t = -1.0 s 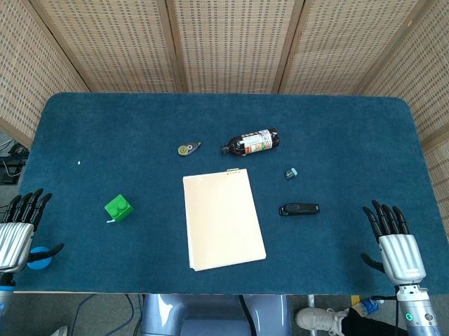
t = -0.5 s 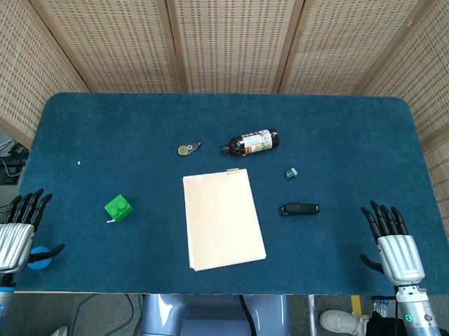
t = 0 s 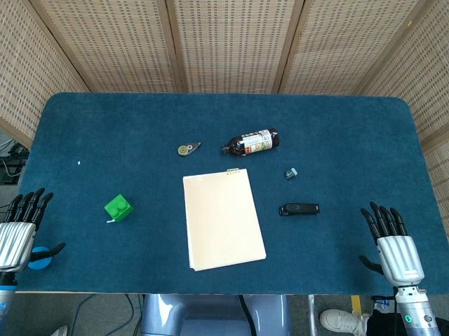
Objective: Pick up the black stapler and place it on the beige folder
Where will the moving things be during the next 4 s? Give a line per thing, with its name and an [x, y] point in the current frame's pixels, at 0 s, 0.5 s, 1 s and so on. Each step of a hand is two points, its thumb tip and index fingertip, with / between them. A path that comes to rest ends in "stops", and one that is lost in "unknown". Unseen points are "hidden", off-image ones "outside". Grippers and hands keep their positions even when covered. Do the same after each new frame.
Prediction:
black stapler: [299, 209] [299, 209] [299, 209] [299, 209] [295, 209] [285, 209] [253, 217] [227, 228] [218, 238]
left robot hand: [65, 244]/[53, 193] [65, 244]/[53, 194] [65, 243]/[52, 193] [66, 243]/[53, 192] [67, 243]/[55, 192] [67, 243]/[56, 192] [64, 241]/[51, 191] [60, 239]/[45, 189] [59, 239]/[44, 189]
right robot hand: [360, 256]/[361, 209] [353, 254]/[354, 209] [328, 239]/[323, 207] [312, 226]/[309, 198] [303, 220]/[300, 195] [293, 220]/[288, 196] [261, 229]/[254, 204] [234, 239]/[226, 214] [225, 248]/[215, 224]

